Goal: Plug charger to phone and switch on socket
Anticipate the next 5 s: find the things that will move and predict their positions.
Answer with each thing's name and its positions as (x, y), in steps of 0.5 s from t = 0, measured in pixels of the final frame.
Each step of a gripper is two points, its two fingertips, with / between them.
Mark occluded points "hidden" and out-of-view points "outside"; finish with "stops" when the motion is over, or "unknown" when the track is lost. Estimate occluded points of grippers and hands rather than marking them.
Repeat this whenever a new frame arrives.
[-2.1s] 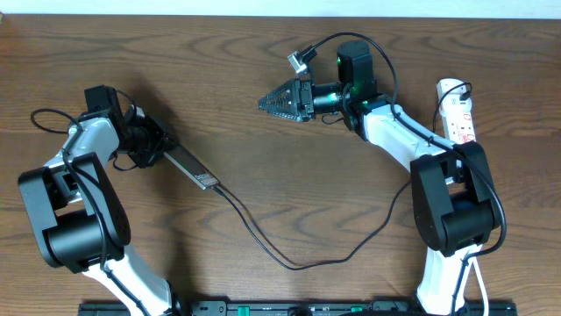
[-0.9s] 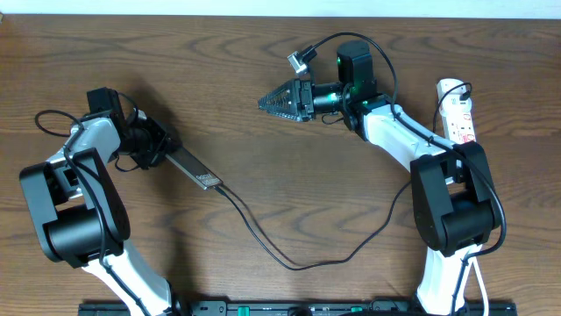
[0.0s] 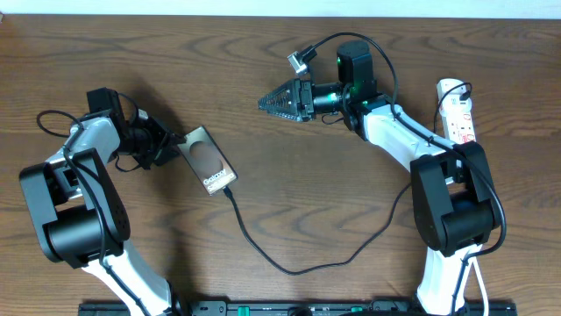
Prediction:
robot's left gripper: (177, 152)/(183, 142) (176, 153)/(184, 140) (161, 141)/(175, 120) (147, 98)/(170, 80) (146, 95)/(170, 79) (147, 98)/(171, 81) stops
robot's right gripper: (261, 102)/(268, 109) (261, 102)/(268, 109) (261, 102)/(268, 109) (268, 104)/(279, 117) (307, 101)/(339, 114) (443, 62)/(473, 88) (519, 85)/(535, 114) (495, 97)/(496, 119) (469, 94)/(476, 112) (460, 92)/(471, 113) (461, 94)/(474, 115)

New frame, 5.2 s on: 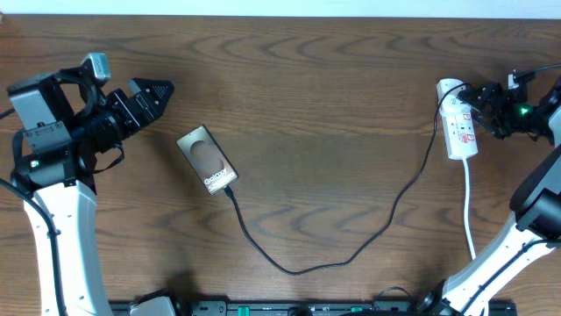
robot's right gripper: (460, 94)/(474, 116) (453, 93)/(468, 113) (453, 93)/(468, 113) (453, 94)/(468, 114) (453, 94)/(468, 115) (450, 94)/(467, 114) (447, 94)/(464, 114) (458, 100)/(474, 125) (477, 117)/(494, 146) (515, 102)/(544, 134) (528, 111)/outside

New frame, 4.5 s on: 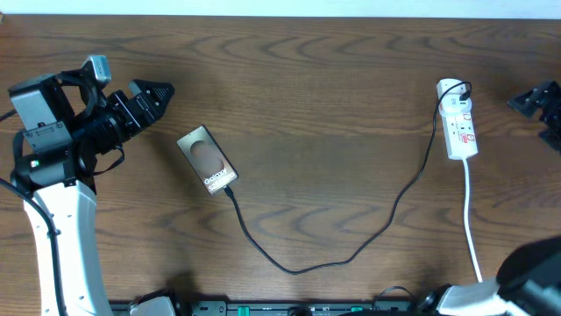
robot's left gripper: (149, 104)/(173, 87) (149, 104)/(173, 87) (149, 104)/(173, 87) (147, 104)/(172, 87) (147, 115)/(173, 96) (146, 127)/(189, 117) (132, 156)/(177, 153) (134, 183)/(175, 176) stops
robot's right gripper: (515, 102)/(544, 134) (528, 111)/outside stops

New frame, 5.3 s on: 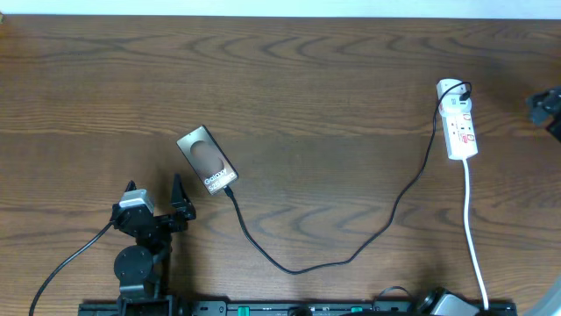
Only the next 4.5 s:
robot's right gripper: (534, 96)/outside (463, 98)/(514, 107) (425, 154)/(471, 156) (418, 177)/(461, 184) stops

